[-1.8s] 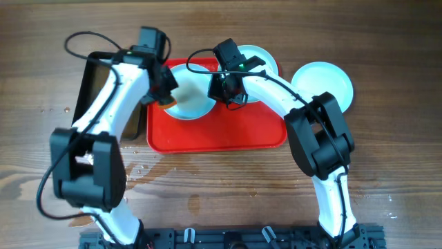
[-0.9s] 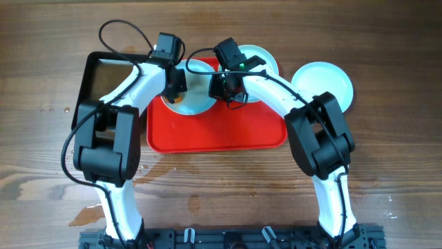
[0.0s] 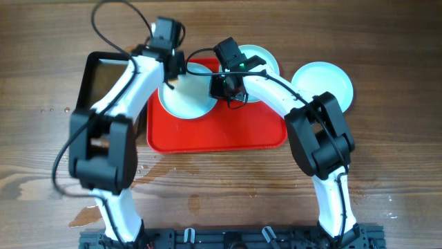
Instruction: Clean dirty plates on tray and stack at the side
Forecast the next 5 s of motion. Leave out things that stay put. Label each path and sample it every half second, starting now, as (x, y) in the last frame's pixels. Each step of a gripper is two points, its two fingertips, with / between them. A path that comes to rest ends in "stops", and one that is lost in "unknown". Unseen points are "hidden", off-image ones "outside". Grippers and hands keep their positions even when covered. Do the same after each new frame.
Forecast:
light blue plate: (188, 91) (187, 91) (196, 87) (209, 78) (220, 62) (232, 60) (269, 70) (306, 80) (325, 86) stops
light blue plate: (249, 73) (252, 72) (252, 72) (252, 72) (252, 72) (252, 72) (252, 72) (252, 72) (249, 76) (243, 84) (236, 93)
orange and green sponge: (172, 77) (141, 77) (142, 78) (144, 79) stops
robot's left gripper: (168, 63)/(168, 63) (140, 62)/(140, 62) (137, 64)/(137, 64) (141, 67)/(141, 67) stops
robot's right gripper: (217, 94)/(217, 95) (210, 95)/(221, 96) (214, 99)/(214, 99) (244, 66)/(244, 66) (241, 62)/(241, 62) (240, 65)/(240, 65) (275, 54)/(276, 54) (359, 71)/(359, 71) (345, 89)/(362, 102) (266, 72)/(287, 78) (263, 97)/(264, 97)

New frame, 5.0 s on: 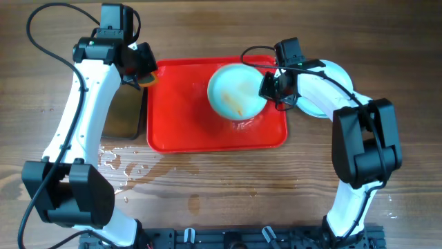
light blue plate: (238, 92) (221, 104) (213, 102) (205, 101) (202, 101) (200, 101) (198, 100) (200, 103) (199, 99) (198, 95) (198, 102)
orange and green sponge: (147, 80) (147, 79) (157, 81) (172, 90) (185, 105) (186, 107) (183, 106) (192, 120) (189, 109) (185, 98) (199, 117)
robot's left gripper: (144, 67)/(144, 67) (144, 67)/(144, 67) (151, 67)/(151, 67) (180, 80)/(180, 80) (189, 95)/(189, 95) (205, 113)/(205, 113) (171, 96)/(171, 96) (209, 124)/(209, 124) (187, 108)/(187, 108) (187, 89)/(187, 89) (210, 123)/(210, 123)
robot's right gripper: (265, 96)/(265, 96) (235, 80)/(254, 79) (241, 92)/(242, 91) (231, 100)/(231, 100) (229, 100)/(229, 100) (229, 100)/(229, 100) (224, 101)/(225, 101) stops

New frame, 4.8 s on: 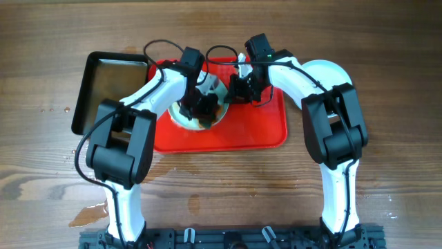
light blue plate: (198, 101) (197, 102) (196, 102) (196, 99) (217, 79) (208, 45) (237, 47) (277, 59) (305, 69) (314, 79) (323, 88)
orange and green sponge: (209, 118) (184, 114) (176, 111) (147, 103) (125, 101) (110, 100) (107, 100) (107, 100) (107, 98) (108, 95) (110, 91)
robot's left gripper: (214, 121)/(214, 121) (178, 109)/(179, 109) (172, 105)/(172, 104) (138, 90)/(138, 90) (113, 91)/(113, 91) (104, 90)/(104, 90) (97, 90)/(97, 90) (97, 90)/(97, 90) (97, 90)/(97, 90) (97, 88)/(97, 88) (107, 81)/(107, 81)
robot's right gripper: (226, 101)/(226, 101) (224, 102)/(224, 102) (224, 102)/(224, 102) (224, 102)/(224, 102) (246, 83)/(246, 83) (236, 50)/(236, 50) (230, 40)/(230, 40) (248, 71)/(248, 71) (353, 91)/(353, 92) (327, 77)/(349, 89) (242, 72)/(268, 71)

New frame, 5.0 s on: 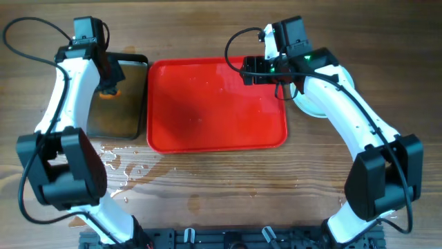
robot's left gripper: (107, 81)/(107, 81) (110, 82)/(121, 80) (102, 87)/(133, 83) (102, 87)/(133, 83) (102, 87)/(133, 83) (102, 87)/(133, 83) (102, 87)/(133, 83) (94, 45)/(139, 55) (82, 87)/(130, 89) (110, 125)/(148, 127) (115, 131)/(152, 132)
robot's right gripper: (242, 72)/(268, 71) (242, 74)/(268, 73) (263, 48)/(299, 45) (293, 57)/(335, 56) (316, 116)/(355, 110) (309, 129)/(347, 123) stops

